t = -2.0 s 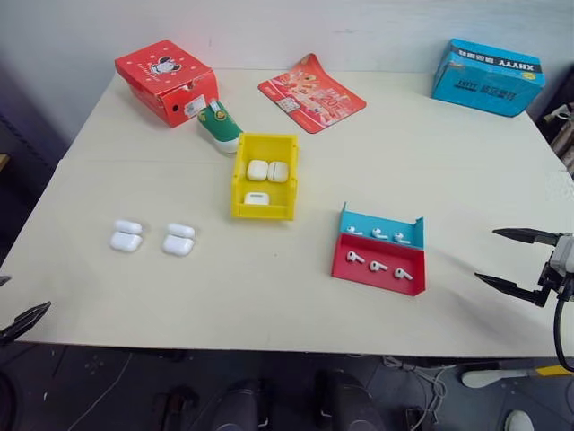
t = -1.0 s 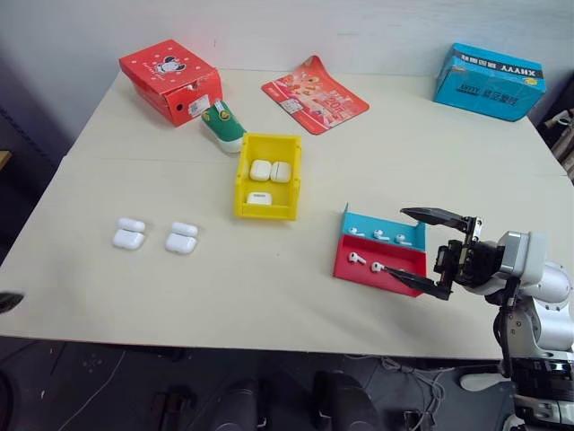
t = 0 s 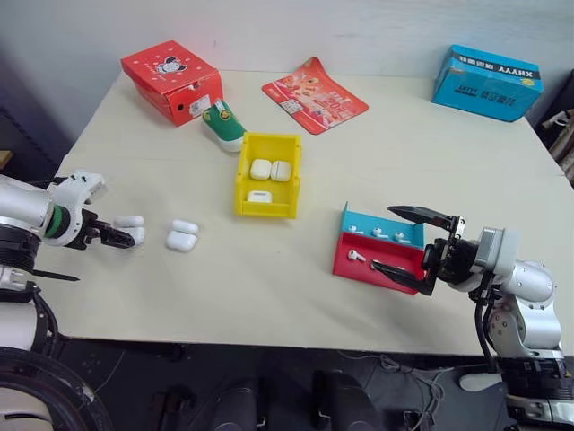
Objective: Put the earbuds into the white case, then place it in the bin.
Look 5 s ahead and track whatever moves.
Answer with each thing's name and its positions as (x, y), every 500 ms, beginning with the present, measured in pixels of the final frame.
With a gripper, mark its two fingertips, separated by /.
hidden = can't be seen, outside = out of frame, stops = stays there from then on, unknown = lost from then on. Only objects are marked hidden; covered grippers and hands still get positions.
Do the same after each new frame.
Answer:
white earbud charging case: (130, 232) (129, 230) (129, 230) (155, 233) (223, 241) (299, 253) (301, 255) (303, 257) (309, 264) stops
white earbud: (402, 271) (403, 272) (401, 271) (403, 272) (408, 275) (408, 274) (410, 275) stops
white earbud: (401, 238) (401, 238) (400, 238) (401, 238) (407, 240) (407, 240) (410, 240) stops
left gripper: (129, 235)/(135, 242) (143, 232)/(149, 239) (143, 231)/(150, 237) (162, 232)/(172, 244) (220, 233)/(243, 260) (289, 236)/(319, 282) (292, 238)/(320, 284) (296, 240)/(321, 285) (302, 246)/(326, 291) stops
right gripper: (387, 208)/(370, 262) (391, 210)/(372, 263) (383, 206)/(364, 259) (406, 214)/(384, 263) (462, 234)/(433, 272) (527, 273)/(491, 299) (480, 268)/(456, 291) (432, 264)/(421, 284) (406, 264)/(402, 281) (408, 266)/(405, 282) (412, 270)/(408, 284)

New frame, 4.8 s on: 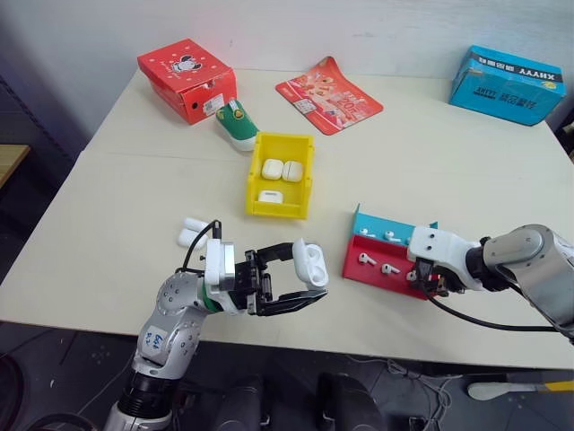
white earbud charging case: (311, 264) (311, 264) (310, 264) (314, 255) (323, 239) (331, 223) (335, 224) (337, 228) (322, 235) (307, 242) (303, 242)
white earbud: (414, 277) (413, 277) (413, 276) (398, 258) (374, 228) (350, 199) (345, 202) (344, 215) (328, 223) (312, 232) (308, 232)
left gripper: (304, 246)/(328, 292) (304, 246)/(327, 291) (303, 246)/(327, 291) (308, 237)/(332, 283) (316, 222)/(340, 269) (325, 207)/(349, 256) (329, 208)/(353, 257) (330, 211)/(353, 260) (315, 219)/(338, 264) (301, 227)/(323, 269) (297, 229)/(321, 268)
right gripper: (412, 269)/(408, 285) (412, 270)/(408, 284) (412, 272)/(409, 281) (396, 253)/(393, 263) (371, 220)/(366, 234) (346, 188)/(339, 205) (343, 180)/(334, 205) (349, 169)/(334, 218) (425, 188)/(402, 229) (501, 207)/(470, 240) (470, 207)/(450, 238)

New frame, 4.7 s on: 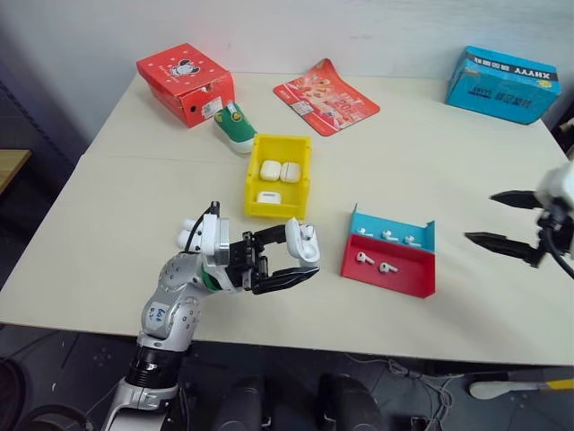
white earbud charging case: (303, 242) (304, 242) (304, 242) (306, 243) (304, 243) (303, 243) (303, 243) (306, 233) (321, 205) (325, 198) (326, 201)
white earbud: (308, 233) (308, 232) (308, 232) (309, 233) (307, 233) (306, 233) (306, 233) (309, 221) (325, 192) (326, 186) (328, 189)
white earbud: (412, 241) (414, 241) (417, 242) (418, 243) (415, 243) (413, 242) (412, 241) (403, 175) (353, 171) (339, 189) (338, 192)
left gripper: (297, 228)/(320, 268) (297, 229)/(321, 268) (298, 230)/(322, 267) (300, 231)/(324, 268) (298, 231)/(321, 268) (297, 231)/(320, 268) (297, 231)/(320, 268) (299, 220)/(324, 258) (313, 194)/(342, 229) (317, 188)/(346, 221) (319, 191)/(348, 225)
right gripper: (490, 198)/(464, 234) (457, 213)/(442, 240) (425, 228)/(420, 245) (417, 233)/(415, 247) (415, 234)/(413, 247) (413, 236)/(411, 246) (413, 236)/(410, 245) (402, 170)/(397, 182) (351, 164)/(348, 176) (339, 183)/(333, 197) (338, 186)/(330, 200)

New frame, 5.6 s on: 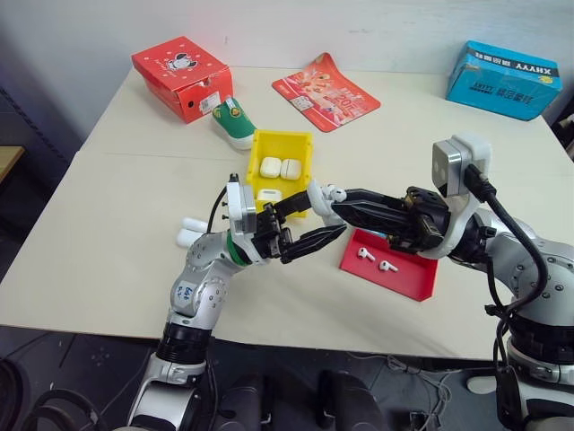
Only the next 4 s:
white earbud charging case: (326, 203) (326, 202) (326, 209) (330, 235) (324, 237) (292, 225) (267, 181) (282, 163) (274, 184)
left gripper: (319, 194)/(347, 226) (318, 193)/(345, 225) (318, 197)/(344, 231) (324, 220)/(339, 255) (319, 223)/(333, 257) (284, 214)/(302, 241) (257, 176)/(279, 192) (264, 145)/(288, 167) (242, 146)/(270, 178)
right gripper: (340, 191)/(331, 206) (353, 209)/(352, 232) (360, 227)/(365, 252) (330, 227)/(327, 233) (338, 234)/(336, 239) (413, 225)/(394, 240) (486, 206)/(439, 238) (493, 206)/(446, 240) (492, 207)/(449, 242)

